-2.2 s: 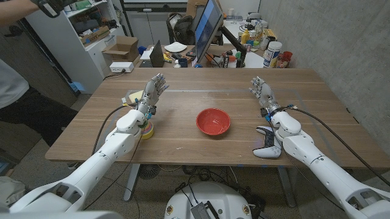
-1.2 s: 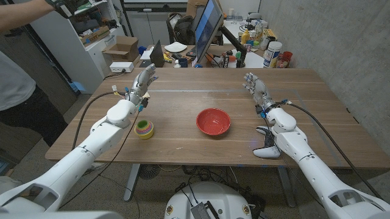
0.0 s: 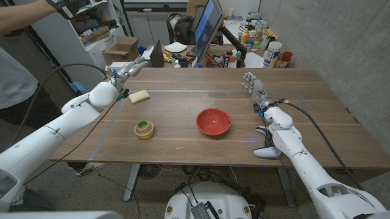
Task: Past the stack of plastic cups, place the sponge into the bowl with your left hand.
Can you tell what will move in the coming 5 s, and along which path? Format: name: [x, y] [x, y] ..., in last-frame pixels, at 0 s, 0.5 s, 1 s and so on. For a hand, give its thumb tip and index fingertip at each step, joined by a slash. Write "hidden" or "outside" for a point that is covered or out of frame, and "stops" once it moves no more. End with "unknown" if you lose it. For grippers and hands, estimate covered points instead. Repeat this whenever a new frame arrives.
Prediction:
left robot hand: [147, 63]/[144, 58] [147, 69]/[142, 57] [147, 74]/[141, 57] [145, 78]/[140, 57] [143, 81]/[141, 61] [144, 86]/[142, 67] [144, 90]/[142, 72] [143, 95]/[142, 77] [141, 97]/[140, 78] stops
gloved human hand: [97, 7]/[99, 0] [98, 6]/[100, 0] [99, 5]/[102, 0] [99, 8]/[104, 0] [99, 10]/[106, 1] [98, 12]/[106, 3] [98, 15]/[105, 6] [97, 17]/[104, 8] stops

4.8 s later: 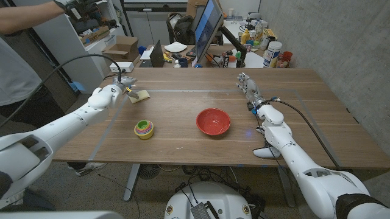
pale yellow sponge: [139, 96] [138, 92] [138, 92] [137, 91] [134, 92] [132, 92] [129, 88] [126, 84] [129, 81] [136, 79] [143, 76]
left robot hand: [138, 98]/[137, 80] [140, 99]/[139, 82] [140, 98]/[140, 84] [138, 96]/[138, 87] [135, 95]/[135, 89] [132, 94]/[131, 89] [130, 90]/[128, 85] [128, 86]/[125, 81] [131, 82]/[128, 77] [138, 79]/[135, 73] [144, 76]/[142, 70]
right robot hand: [236, 85]/[238, 75] [235, 84]/[237, 75] [236, 84]/[238, 75] [237, 83]/[239, 74] [237, 81]/[239, 73] [236, 80]/[238, 72] [237, 79]/[239, 71] [237, 79]/[239, 70] [238, 78]/[240, 69] [239, 77]/[241, 68] [240, 76]/[242, 67]
gloved human hand: [98, 18]/[105, 9] [100, 17]/[107, 9] [101, 16]/[107, 9] [102, 14]/[107, 9] [102, 13]/[106, 9] [100, 10]/[103, 6] [98, 8]/[101, 4] [96, 6]/[99, 2] outside outside outside

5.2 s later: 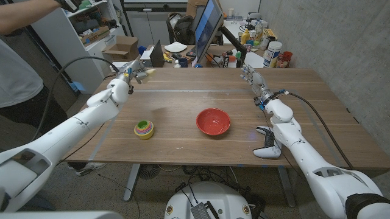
pale yellow sponge: [146, 75] [153, 75] [159, 75] [167, 75] [177, 77] [187, 81] [196, 86] [206, 91] [213, 97] [218, 104] [220, 111]
left robot hand: [147, 74]/[144, 68] [154, 74]/[152, 68] [159, 73]/[158, 68] [167, 73]/[166, 68] [176, 75]/[176, 70] [185, 79]/[186, 74] [194, 84]/[196, 79] [203, 89]/[206, 85] [211, 94]/[214, 90] [215, 100]/[219, 96] [217, 108]/[222, 103]

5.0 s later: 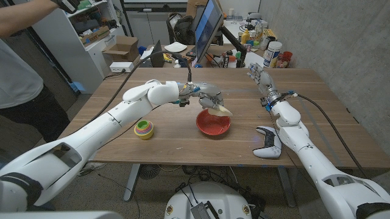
pale yellow sponge: [220, 111] [217, 115] [215, 118] [212, 121] [214, 121] stops
left robot hand: [217, 108]/[222, 103] [216, 111]/[221, 107] [215, 115]/[219, 111] [213, 119]/[218, 114] [216, 121]/[218, 115] [219, 123]/[218, 115] [220, 120]/[217, 111] [219, 115]/[215, 105] [217, 108]/[214, 96] [215, 100]/[213, 86] [213, 90]/[211, 76]

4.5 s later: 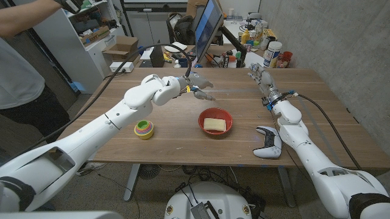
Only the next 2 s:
left robot hand: [215, 100]/[213, 86] [213, 90]/[211, 76] [211, 80]/[208, 65] [208, 65]/[203, 53] [205, 57]/[200, 45]

